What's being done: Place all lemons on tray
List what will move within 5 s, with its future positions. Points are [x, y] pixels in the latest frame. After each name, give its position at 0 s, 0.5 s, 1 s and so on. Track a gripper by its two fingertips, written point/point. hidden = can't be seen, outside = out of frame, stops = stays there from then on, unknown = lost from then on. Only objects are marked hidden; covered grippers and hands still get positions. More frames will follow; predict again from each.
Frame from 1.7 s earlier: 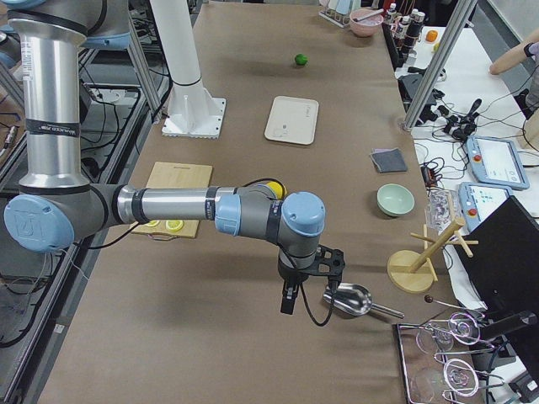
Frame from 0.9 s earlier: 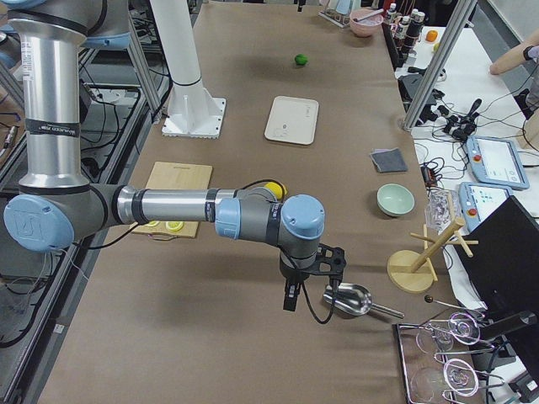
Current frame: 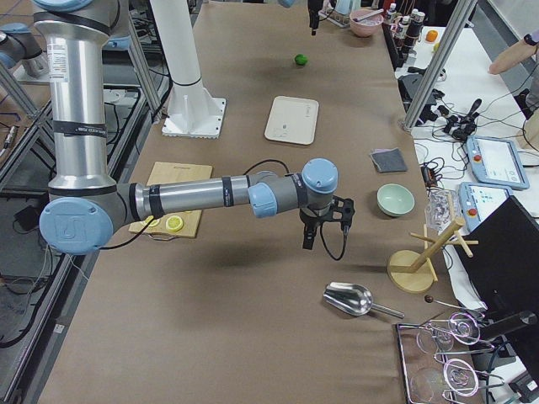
yellow lemon: hidden [275, 190] [275, 190] [275, 190] [275, 188] [275, 186] [274, 186] [278, 179] [285, 169] [291, 155] [296, 125]
green lime: [301, 60] [301, 60] [301, 60] [301, 60] [300, 59] [300, 59] [300, 49] [304, 49] [309, 52] [312, 56] hidden
left gripper: [307, 249]/[309, 242] [300, 210]/[302, 203] [291, 191]/[294, 185] [283, 190]/[286, 184] [278, 192]/[282, 184] [273, 194]/[278, 185] [271, 195]/[276, 185] [275, 188]/[281, 178] [282, 177]/[287, 168] [288, 163]/[294, 155] [293, 131]/[297, 123]
right gripper: [313, 35]/[313, 32] [309, 46]/[309, 42] [305, 54]/[304, 50] [301, 58]/[302, 54] [300, 60]/[300, 55] [298, 62]/[299, 57] [299, 52]/[300, 47] [303, 51]/[304, 46] [307, 55]/[309, 50] [310, 62]/[312, 57] [307, 86]/[307, 81]

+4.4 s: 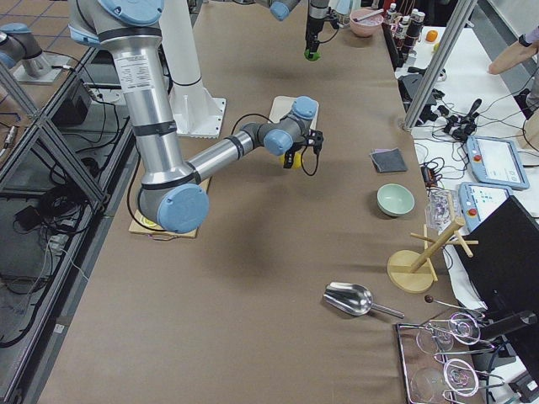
yellow lemon: [291, 160] [296, 129] stops
green lime: [312, 56] hidden hidden hidden hidden [296, 103] stops
left gripper: [287, 167]/[293, 159] [292, 136]/[297, 127] [292, 131]/[296, 123] [295, 148]/[299, 140] [303, 187]/[306, 179] [311, 226]/[313, 218] [310, 256]/[311, 248] [297, 280]/[298, 272] [284, 298]/[286, 290] stops
right gripper: [311, 58]/[312, 53] [307, 82]/[308, 77] [303, 92]/[304, 87] [300, 96]/[301, 91] [299, 93]/[299, 88] [297, 90]/[296, 85] [299, 74]/[299, 69] [300, 43]/[300, 40] [296, 16]/[296, 13] [292, 12]/[293, 8] [289, 7]/[289, 3]

